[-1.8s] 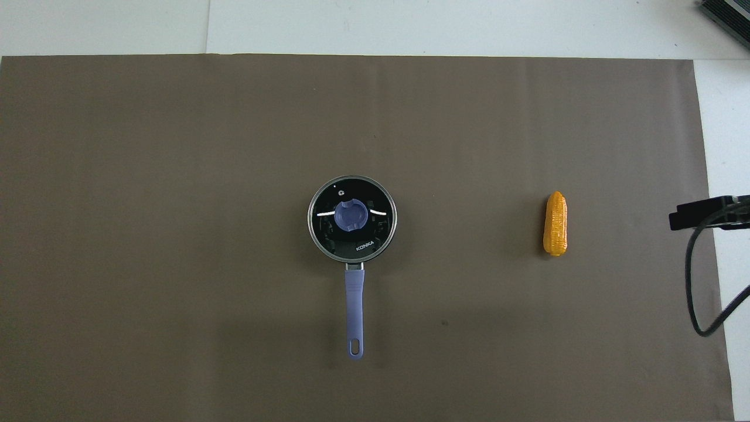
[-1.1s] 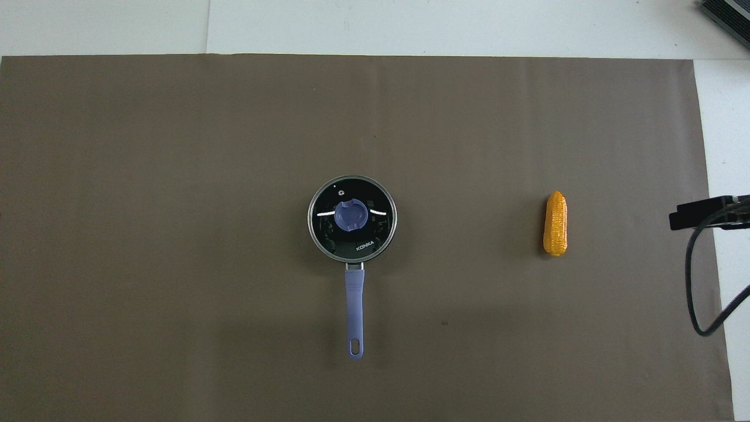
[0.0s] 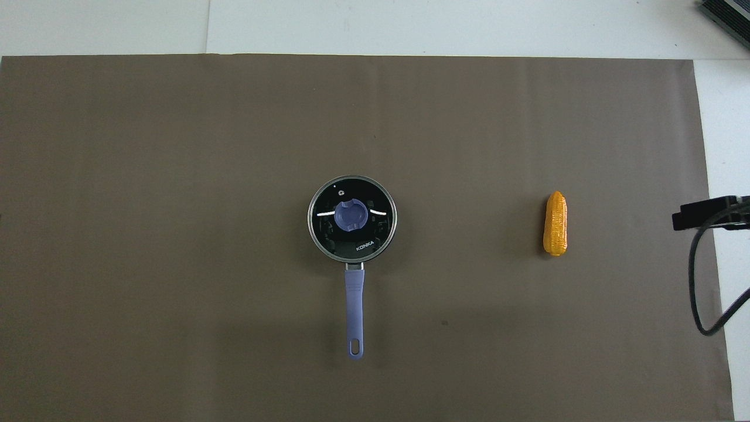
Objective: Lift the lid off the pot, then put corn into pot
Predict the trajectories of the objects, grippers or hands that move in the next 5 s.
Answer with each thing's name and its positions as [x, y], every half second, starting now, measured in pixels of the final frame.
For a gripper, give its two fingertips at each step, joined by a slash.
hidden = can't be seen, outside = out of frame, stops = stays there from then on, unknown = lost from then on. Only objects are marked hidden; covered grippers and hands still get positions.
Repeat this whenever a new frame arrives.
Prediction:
yellow corn cob: [555, 224] [555, 224] [555, 224] [555, 224] [555, 224] [555, 223] [553, 218] [559, 203] stops
robot's left gripper: outside outside [98, 217]/[21, 209] [225, 221]/[157, 215] [306, 218]/[246, 218] [366, 218]/[315, 222] [373, 210]/[324, 214] [373, 211]/[327, 215] [366, 212]/[335, 215] [366, 212]/[335, 215] [358, 209]/[324, 213]
robot's right gripper: [748, 220]/[679, 221] outside/[683, 223] [683, 207]/[625, 208] [605, 198]/[561, 198] [572, 223]/[531, 221] [571, 223]/[533, 222] [559, 218]/[542, 217] [564, 200]/[546, 200] stops

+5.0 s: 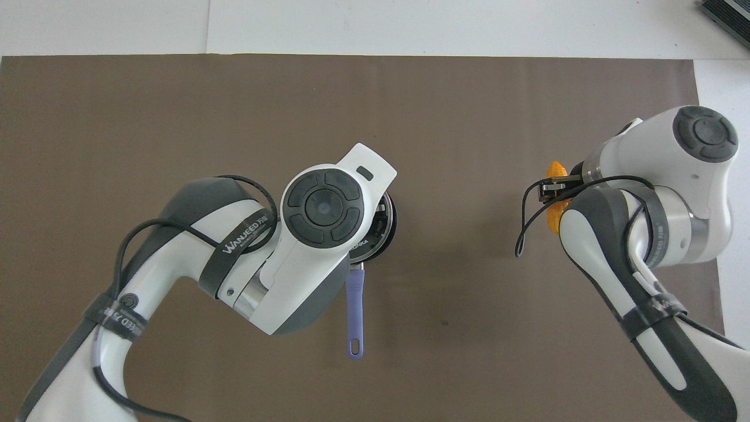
glass lid with blue knob: [347, 216] [273, 210] [192, 205] [139, 216] [146, 216] [151, 218] stops
yellow corn cob: [559, 202] [499, 213] [417, 236] [355, 238] [352, 233] [351, 227] [352, 220] [352, 216] [352, 218] [345, 221] [342, 224]
robot's left gripper: [358, 209]/[324, 213] [283, 201]/[244, 204] [201, 200]/[164, 200] [141, 215]/[106, 211] [141, 215]/[110, 209] [156, 217]/[126, 212] [159, 217]/[119, 209] [156, 206]/[112, 198] [94, 197]/[36, 186] [11, 191]/outside [15, 190]/outside
robot's right gripper: [564, 198]/[545, 199] [509, 209]/[490, 210] [429, 233]/[409, 234] [366, 236]/[346, 237] [363, 234]/[344, 235] [360, 228]/[342, 229] [365, 222]/[347, 223] [363, 215]/[345, 215] [363, 223]/[345, 223] [370, 223]/[338, 224] [379, 211]/[335, 211]

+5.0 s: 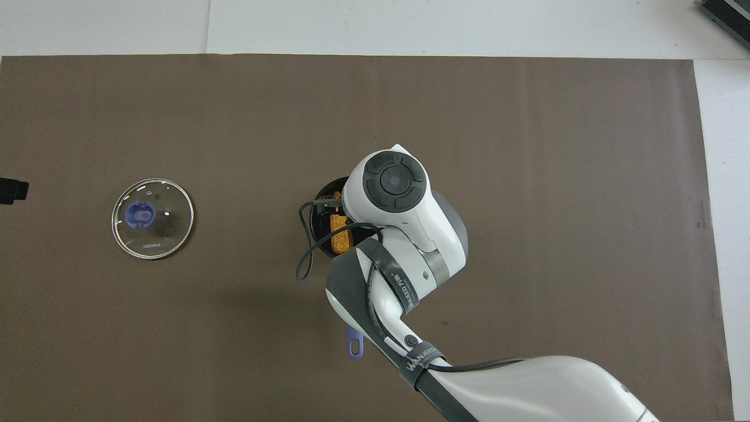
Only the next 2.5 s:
robot's left gripper: [15, 190]/outside [29, 191]/outside [34, 184]/outside [28, 194]/outside stops
robot's right gripper: [379, 211]/[335, 211] [453, 186]/[403, 178] [565, 178]/[509, 170] [641, 199]/[576, 190] [742, 222]/[670, 211] outside/[683, 224]

